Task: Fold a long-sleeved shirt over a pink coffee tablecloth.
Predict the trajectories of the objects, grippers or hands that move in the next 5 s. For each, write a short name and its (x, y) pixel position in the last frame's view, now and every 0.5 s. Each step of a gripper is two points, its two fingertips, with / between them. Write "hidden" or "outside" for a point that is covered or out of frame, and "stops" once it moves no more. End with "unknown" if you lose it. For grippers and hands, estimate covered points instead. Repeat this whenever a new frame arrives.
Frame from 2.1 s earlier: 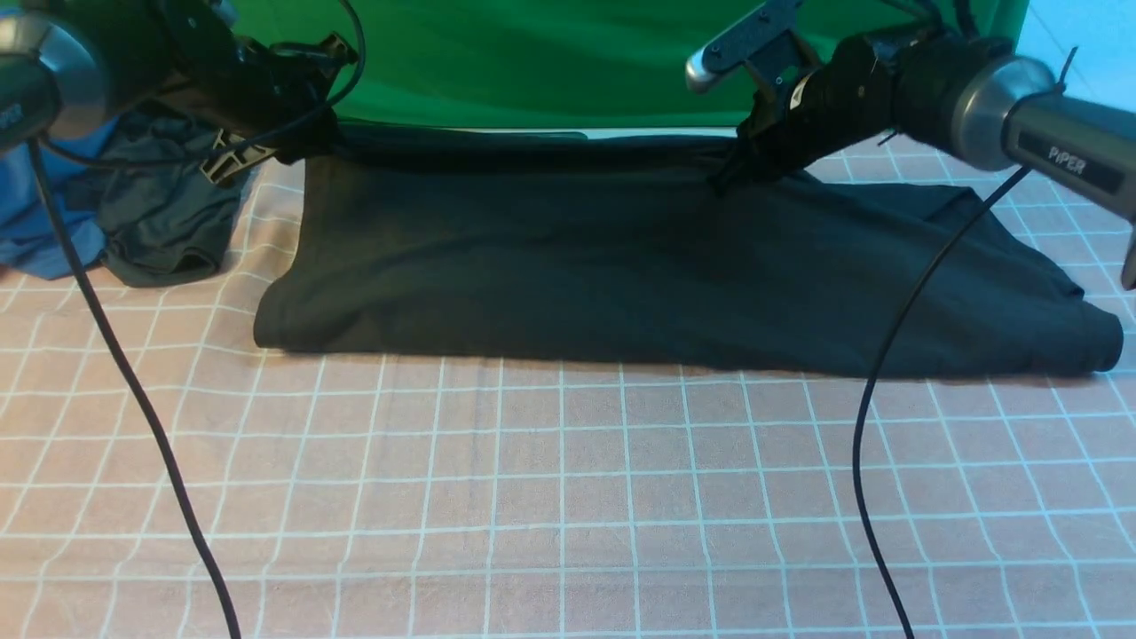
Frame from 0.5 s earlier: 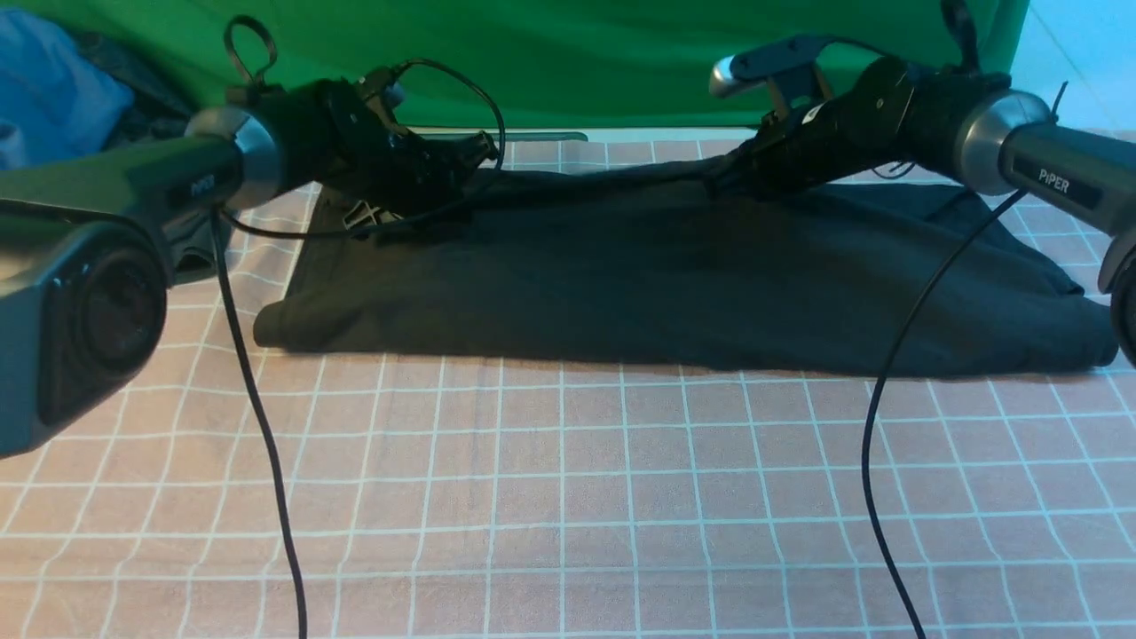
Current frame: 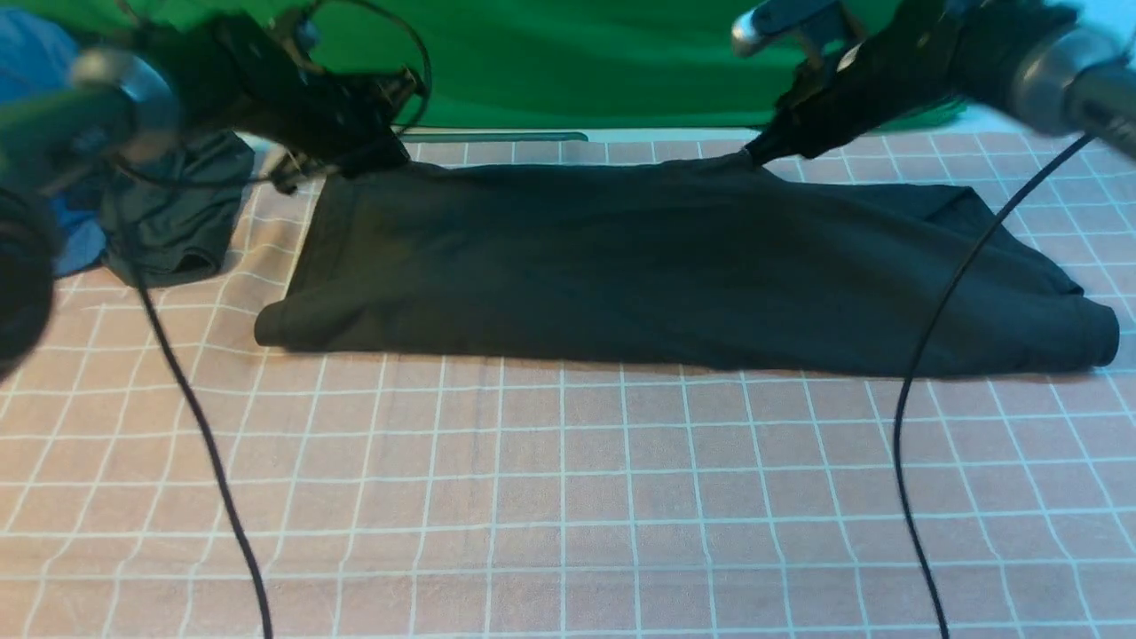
robot's left gripper: (403, 154)/(404, 154) (422, 268)/(424, 268) (426, 307)/(427, 306) stops
robot's right gripper: (776, 139)/(782, 136) (959, 190)/(966, 189) (899, 254)/(905, 252) (863, 252)/(900, 238) (864, 248)/(868, 246) (885, 189)/(889, 187) (852, 233)/(885, 219) (831, 241)/(861, 230) (845, 211)/(848, 210) (882, 168)/(886, 166) (881, 138)/(895, 130)

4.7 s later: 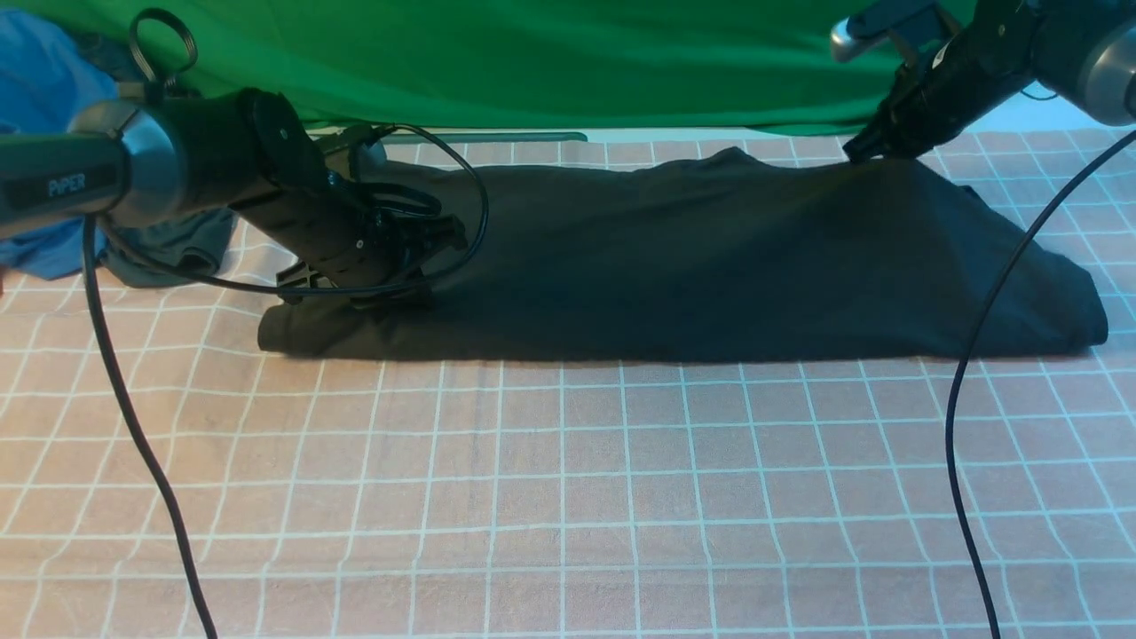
robot's right gripper: (884, 145)/(888, 143) (900, 147)/(930, 130) (909, 219)/(942, 206) (886, 218)/(925, 199) (902, 223)/(905, 221) (917, 219)/(937, 206) (908, 221)/(922, 209) (949, 190)/(953, 187) (917, 235)/(943, 211) (903, 233)/(906, 229) (950, 163)/(954, 160)

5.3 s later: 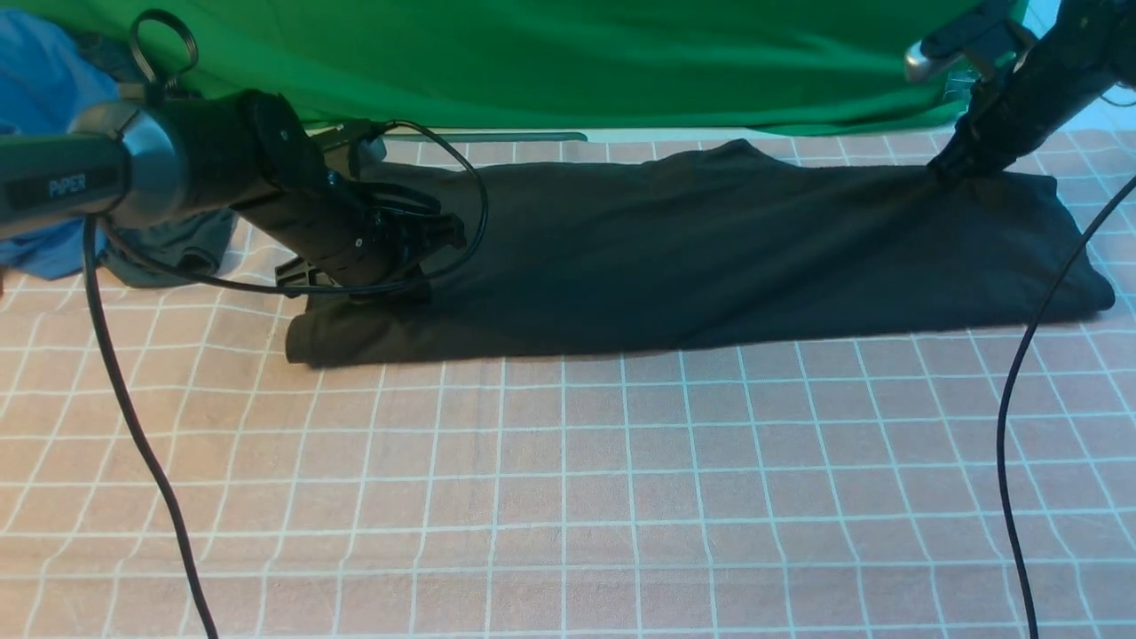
dark long-sleeved shirt: (685, 254) (692, 252) (692, 252) (692, 252) (673, 256) (635, 264) (623, 270) (607, 371) (593, 490) stops
robot's left gripper: (423, 295)/(425, 295) (398, 275)/(399, 275) (321, 338)/(346, 332) (306, 356)/(386, 337) (290, 308)/(296, 308) (233, 300)/(239, 300) (233, 301)/(239, 300) (98, 452)/(106, 449) (45, 584)/(70, 575) (161, 392)/(196, 376) (325, 494)/(327, 493)
robot's right gripper: (962, 168)/(966, 166) (971, 123)/(1015, 108) (1017, 143)/(1047, 135) (1027, 165)/(1058, 159) (1069, 210)/(1123, 208) (992, 270)/(1061, 283) (1015, 286)/(1025, 287) (1104, 409)/(1116, 411) (1128, 554)/outside (1021, 410)/(1026, 409) (883, 430)/(888, 428)

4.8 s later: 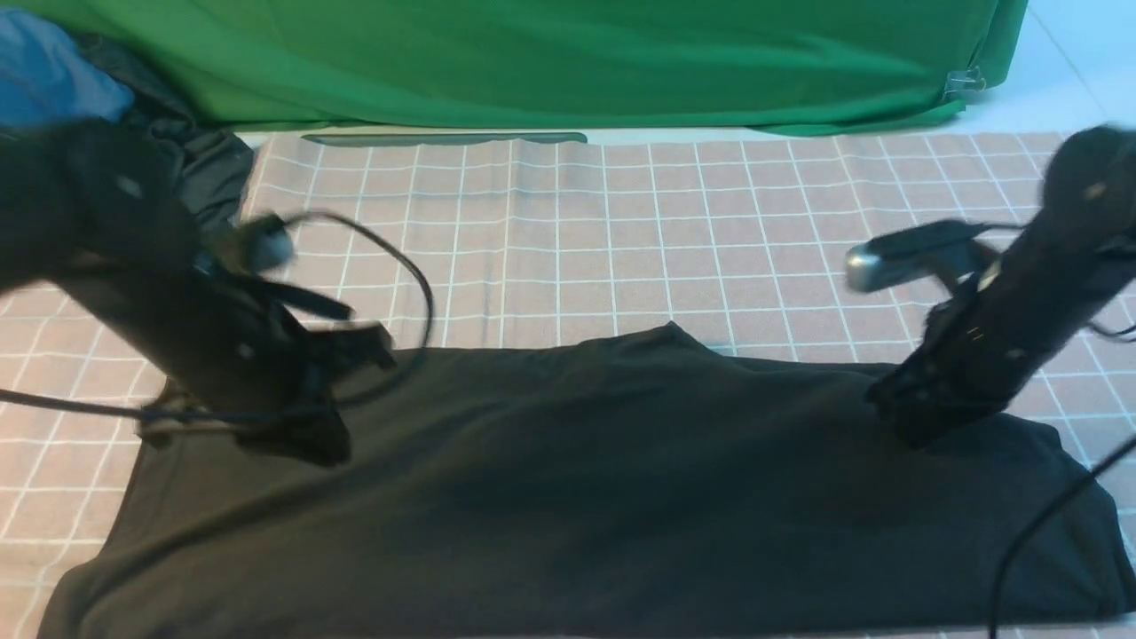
dark long-sleeved shirt: (593, 492) (588, 476) (588, 476) (588, 476) (588, 476) (588, 476) (588, 476) (588, 476) (646, 463) (627, 458) (549, 467)
robot's left gripper: (334, 447)/(336, 447) (278, 468)/(280, 468) (186, 391)/(188, 391) (309, 551)/(311, 551) (240, 572)/(242, 571) (184, 557)/(186, 556) (193, 501)/(196, 500) (193, 499)/(195, 498) (193, 499)/(195, 498) (208, 482)/(210, 481) (196, 346)/(198, 345)
robot's right gripper: (903, 436)/(907, 434) (902, 393)/(911, 392) (1065, 362)/(1083, 361) (1012, 360)/(1032, 357) (1004, 388)/(1024, 385) (1062, 398)/(1090, 392) (1020, 457)/(1111, 452) (1024, 479)/(1041, 479) outside (792, 215)/(811, 218) (440, 327)/(460, 330)

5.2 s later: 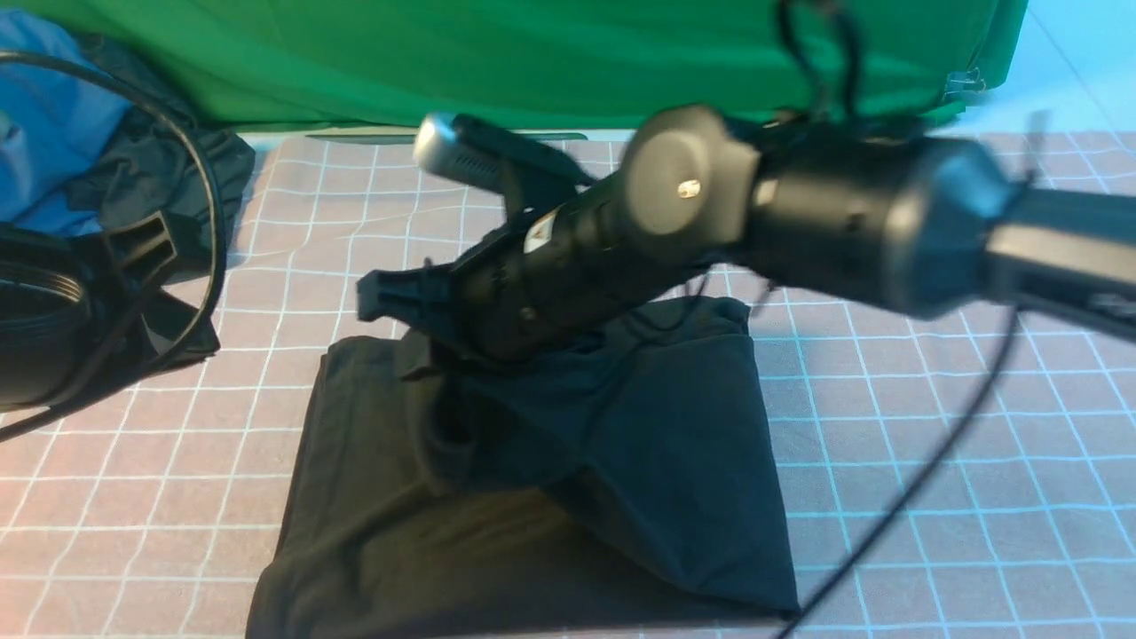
robot's left gripper: (193, 337)/(195, 336) (188, 340)/(191, 339) (178, 338)/(181, 337) (369, 388)/(371, 387) (479, 526)/(481, 526) (467, 483)/(469, 482) (450, 581)/(452, 580) (459, 547)/(461, 547) (373, 548)/(375, 547) (325, 606)/(327, 605) (321, 485)/(323, 484)
robot's right gripper: (395, 355)/(415, 358) (300, 386)/(339, 392) (351, 284)/(401, 278) (706, 298)/(710, 295) (713, 508)/(717, 506) (701, 510)/(705, 508) (720, 572)/(724, 570) (674, 538)/(678, 536) (716, 549)/(720, 547) (594, 576)/(598, 574) (593, 564)/(597, 562)

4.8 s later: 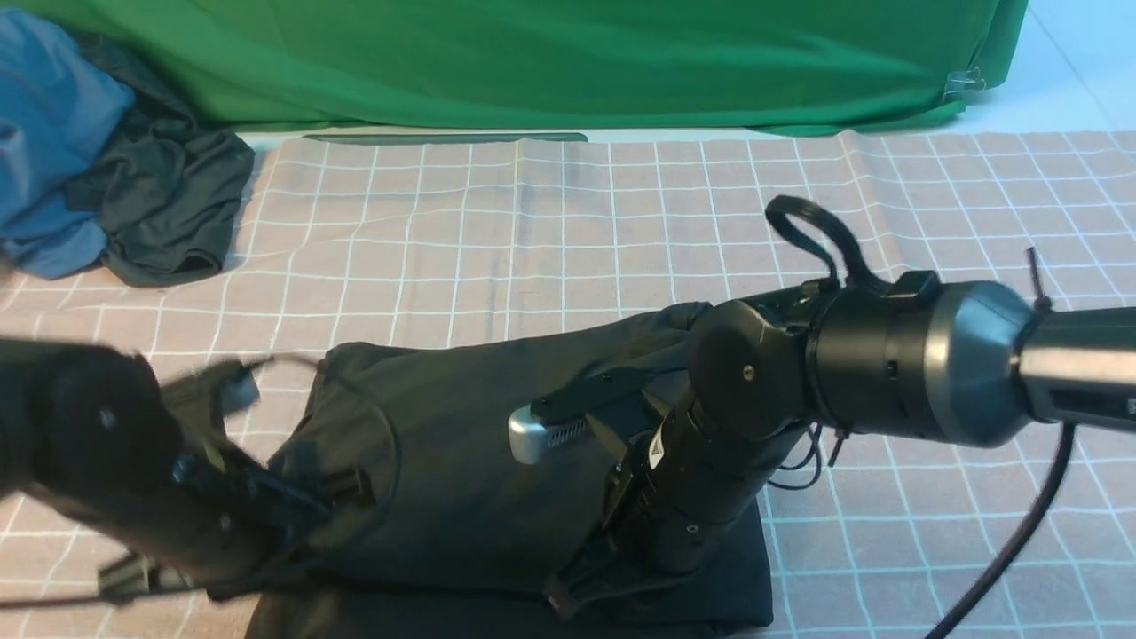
robot's left gripper: (308, 582)/(310, 581) (339, 496)/(341, 496) (281, 564)/(283, 563) (323, 457)/(325, 456) (195, 531)/(197, 530) (346, 344)/(348, 344) (421, 458)/(423, 457) stops
robot's right gripper: (598, 605)/(603, 602) (630, 530)/(634, 527) (786, 606)/(791, 603) (711, 594)/(715, 591) (751, 580)/(754, 577) (736, 253)/(740, 252) (693, 334)/(696, 332) (714, 295)/(718, 294) (636, 354)/(661, 329) (646, 346)/(650, 342) (676, 304)/(680, 300)

